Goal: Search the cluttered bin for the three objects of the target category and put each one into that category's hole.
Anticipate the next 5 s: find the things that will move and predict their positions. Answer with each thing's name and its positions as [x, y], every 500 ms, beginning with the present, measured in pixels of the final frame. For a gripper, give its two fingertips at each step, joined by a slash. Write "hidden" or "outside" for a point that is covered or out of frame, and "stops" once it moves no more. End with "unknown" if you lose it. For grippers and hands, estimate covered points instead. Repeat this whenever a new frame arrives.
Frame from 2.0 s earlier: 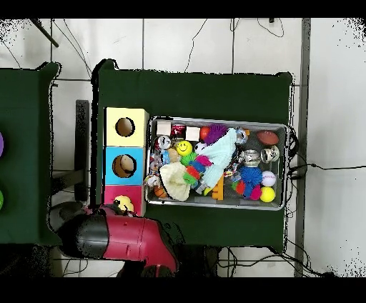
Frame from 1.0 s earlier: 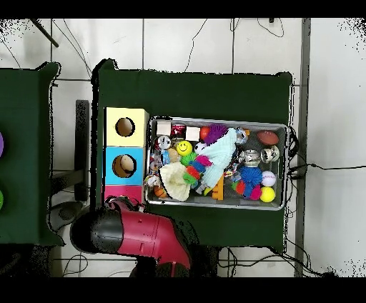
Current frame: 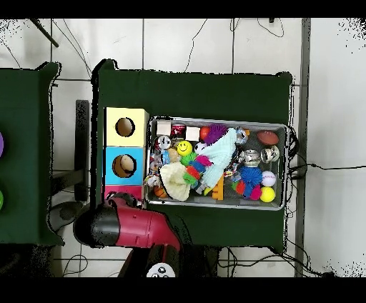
gripper: [134, 194]/[134, 194] [131, 198]/[131, 198] [130, 202]/[130, 202] [129, 202]/[129, 202] [133, 201]/[133, 201] [163, 187]/[163, 187] [178, 176]/[182, 177] [171, 171]/[183, 173] [169, 164]/[181, 165] [166, 155]/[178, 156] [166, 162]/[178, 162]

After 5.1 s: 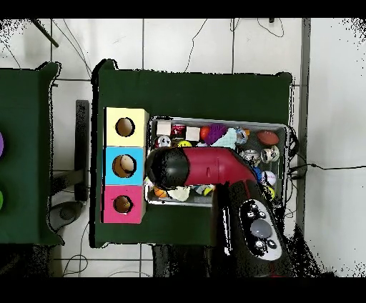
gripper: [166, 162]/[178, 162] [193, 162]/[205, 163] [197, 165]/[209, 165] [180, 160]/[192, 160] [177, 158]/[188, 157] [192, 153]/[203, 153] [204, 147]/[216, 147] [206, 143]/[218, 143] [182, 152]/[193, 150] [166, 164]/[176, 161] [164, 171]/[174, 168]

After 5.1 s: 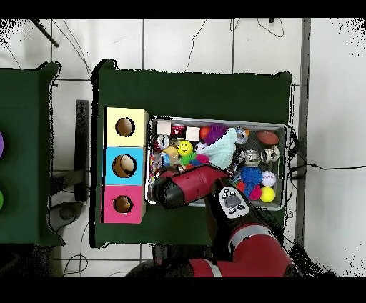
cream knitted hat: hidden [193, 185] [200, 186] [207, 186] stops
light blue knitted hat: [218, 158] [222, 156] [231, 154] [237, 153] [237, 153] [238, 153] stops
colourful dotted cloth: [158, 169] [172, 174] [187, 173] [192, 167] [188, 161] [184, 157] stops
multicoloured pom-pom toy: [196, 167] [204, 168] hidden hidden hidden [219, 164] stops
green spiky ball: [189, 160] [194, 162] [206, 163] hidden hidden [208, 163] stops
gripper: [166, 169]/[176, 165] [181, 166]/[191, 164] [209, 170]/[220, 169] [214, 161]/[224, 158] [219, 152]/[229, 148] [227, 148]/[237, 145] [233, 145]/[243, 141] [236, 155]/[247, 150] [231, 168]/[242, 163] [217, 179]/[227, 173] [197, 182]/[207, 176]

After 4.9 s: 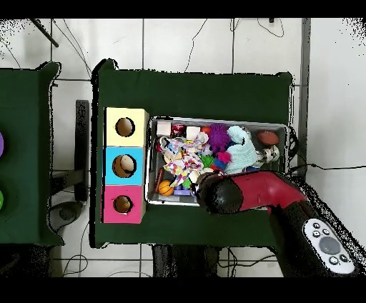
cream knitted hat: [206, 187] [203, 187] [203, 187] [204, 187] [204, 188] [204, 188] [200, 188] [187, 189] [184, 190] [188, 190] [188, 191]
gripper: [201, 182]/[210, 176] [179, 183]/[189, 178] [187, 186]/[197, 181] [225, 185]/[237, 182] [227, 187]/[238, 184] [212, 187]/[223, 184] [198, 188]/[208, 184] [169, 191]/[179, 187] [166, 191]/[176, 188] [182, 189]/[193, 187] [178, 194]/[188, 192]

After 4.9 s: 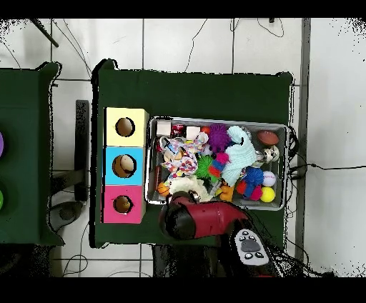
cream knitted hat: [188, 190] [186, 192] [193, 188] [203, 180] [209, 178] [212, 176] [212, 176] [213, 174] [218, 170] [222, 166] [225, 163]
orange toy brick: [226, 190] [226, 190] [228, 190] hidden [234, 190] stops
gripper: [181, 192]/[191, 190] [172, 196]/[182, 194] [184, 191]/[195, 189] [192, 178]/[202, 177] [193, 176]/[203, 174] [194, 175]/[204, 173] [194, 175]/[204, 173] [196, 175]/[206, 172] [202, 169]/[213, 167] [209, 167]/[219, 164] [209, 165]/[220, 162]

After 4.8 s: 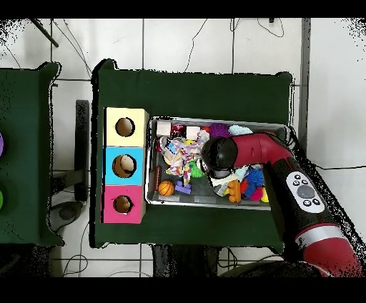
cream knitted hat: [223, 166] [228, 160] [237, 153] [242, 150] [244, 150] [241, 149] [234, 149] [230, 149] stops
light blue knitted hat: [244, 151] [247, 150] [251, 149] stops
gripper: [209, 166]/[219, 163] [211, 161]/[221, 158] [225, 147]/[236, 145] [235, 144]/[245, 142] [233, 149]/[244, 146] [243, 154]/[255, 151] [257, 159]/[269, 157] [248, 175]/[260, 173] [205, 184]/[216, 180] [164, 181]/[174, 176] [160, 183]/[170, 180]

